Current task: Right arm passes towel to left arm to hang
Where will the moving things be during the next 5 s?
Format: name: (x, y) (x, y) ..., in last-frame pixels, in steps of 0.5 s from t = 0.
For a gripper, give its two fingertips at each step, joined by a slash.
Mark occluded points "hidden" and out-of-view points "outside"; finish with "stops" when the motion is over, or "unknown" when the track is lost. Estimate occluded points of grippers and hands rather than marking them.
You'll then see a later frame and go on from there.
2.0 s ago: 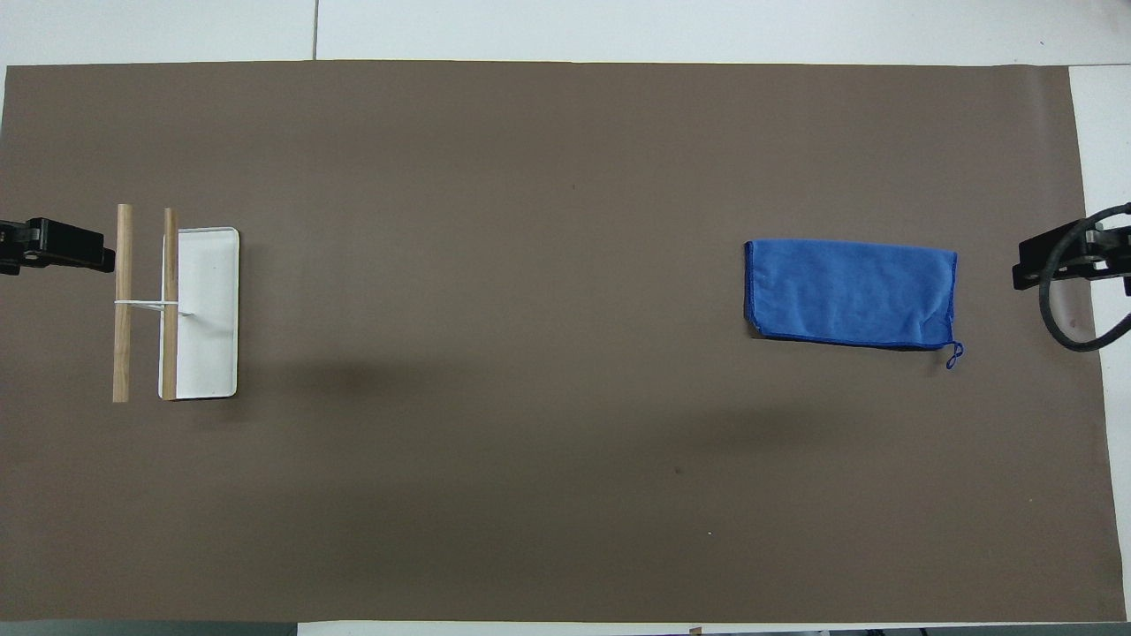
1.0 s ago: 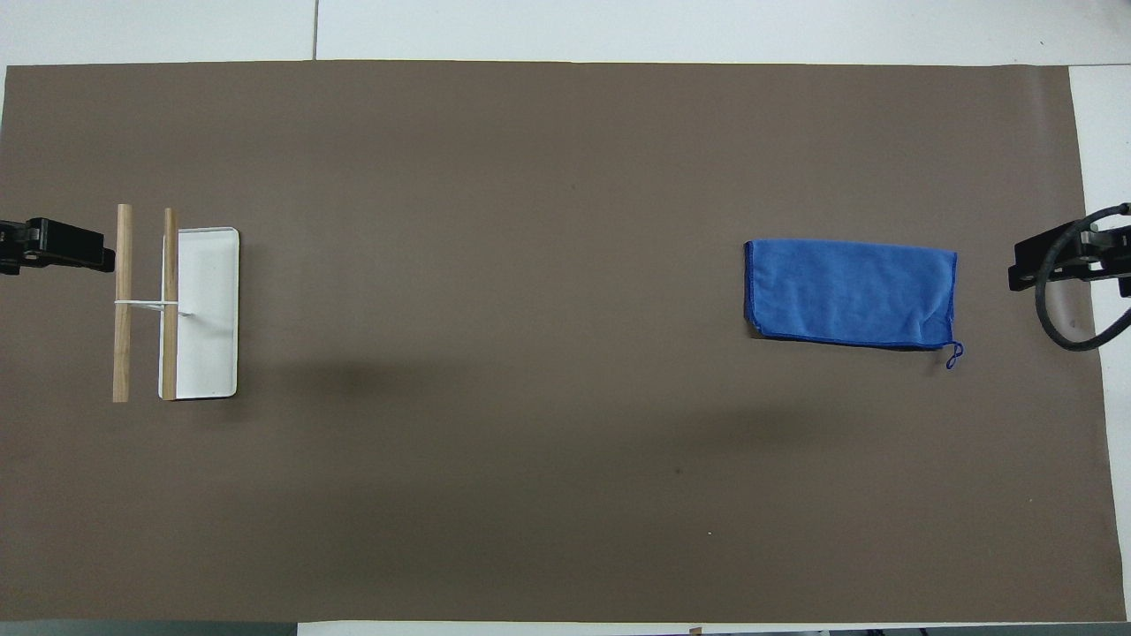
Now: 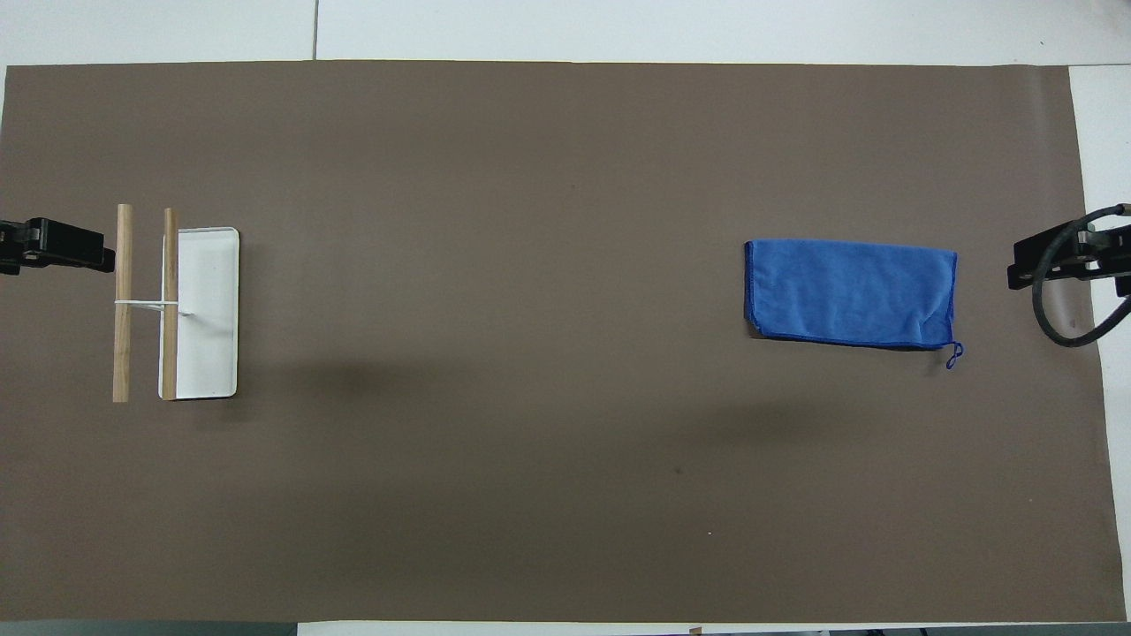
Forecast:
blue towel: (852, 295) (852, 295) (852, 295) (852, 295) (851, 295) (843, 294) (822, 275) (775, 218) (629, 184) (457, 181) (386, 201)
robot's right gripper: (1117, 284)/(1015, 278) (1079, 267)/(984, 261) (969, 258)/(895, 258) (914, 289)/(850, 288) (894, 307)/(835, 308) (871, 309)/(846, 310) (855, 289)/(845, 289) (802, 226)/(791, 223) (647, 180)/(639, 170) (474, 171)/(470, 157) (409, 190)/(406, 176)

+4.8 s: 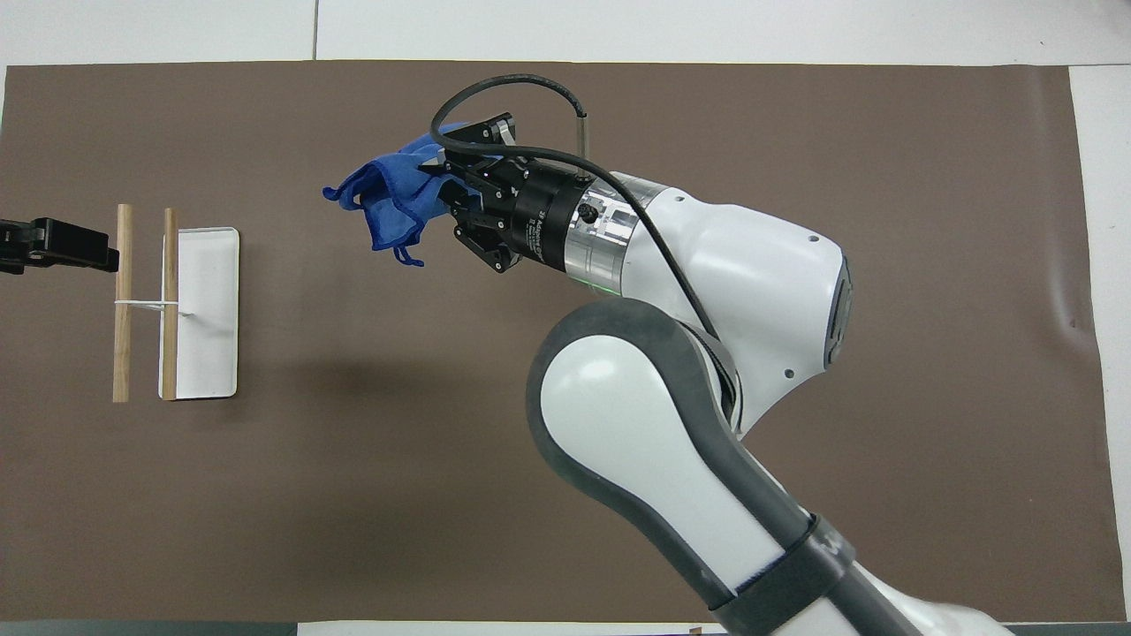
blue towel: (398, 191) (364, 221) (345, 239) (344, 242) (347, 242) (345, 242) (358, 235) (248, 238) (232, 268) (152, 266) (136, 268)
robot's left gripper: (104, 262)/(14, 265) (104, 259)/(15, 263) (171, 224)/(98, 259) (277, 199)/(235, 269) (332, 213)/(317, 260) (316, 228)/(315, 232) (277, 219)/(276, 222) (216, 216)/(215, 219) (145, 224)/(143, 226) (46, 238)/(44, 240) outside
robot's right gripper: (425, 180)/(423, 166) (384, 208)/(381, 194) (363, 228)/(359, 214) (365, 228)/(361, 214) (367, 226)/(364, 213) (370, 225)/(366, 211) (379, 217)/(375, 203) (524, 199)/(490, 150) (674, 159)/(615, 136) (824, 161)/(753, 160) (947, 180)/(863, 182)

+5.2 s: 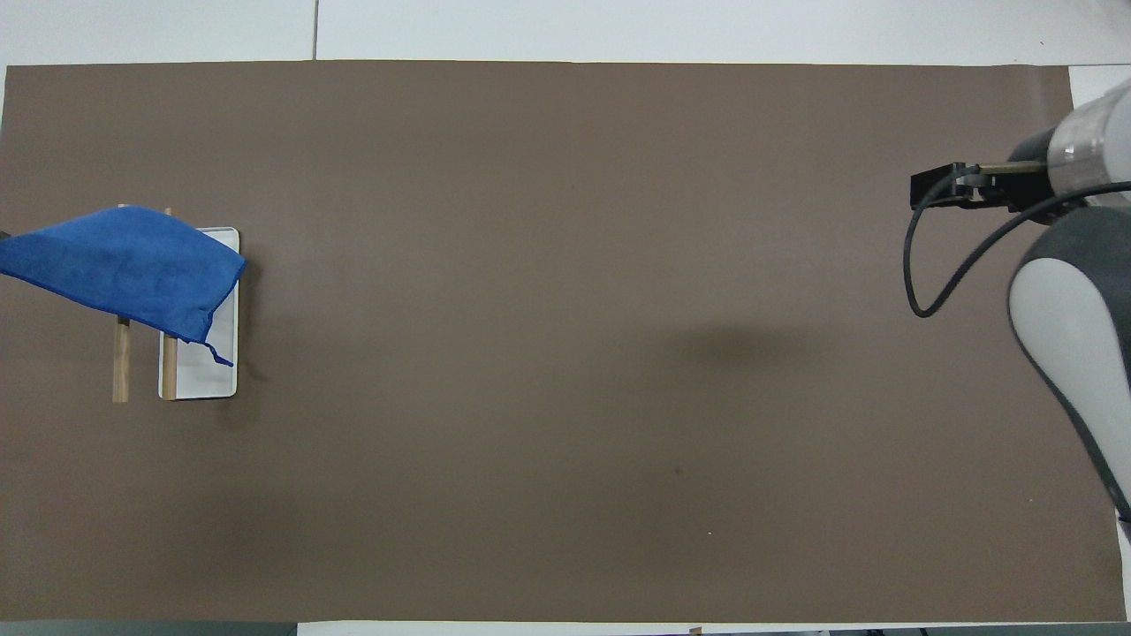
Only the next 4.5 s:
blue towel: (133, 269) (142, 270) (161, 274) stops
robot's left gripper: outside (1, 269)/outside (7, 266)/outside (32, 241)/outside (108, 198)/(47, 241) (149, 213)/(73, 241) (127, 226)/(44, 248) (111, 243)/(25, 261) (108, 251)/(21, 268) (105, 256)/(17, 266)
robot's right gripper: (1006, 200)/(915, 200) (1111, 255)/(1005, 247) (1084, 267)/(983, 250) (1074, 274)/(975, 259) (1074, 275)/(974, 260) (1074, 275)/(975, 261) (1073, 279)/(973, 266) (1073, 279)/(974, 266) (1073, 280)/(974, 266) (1084, 282)/(984, 274)

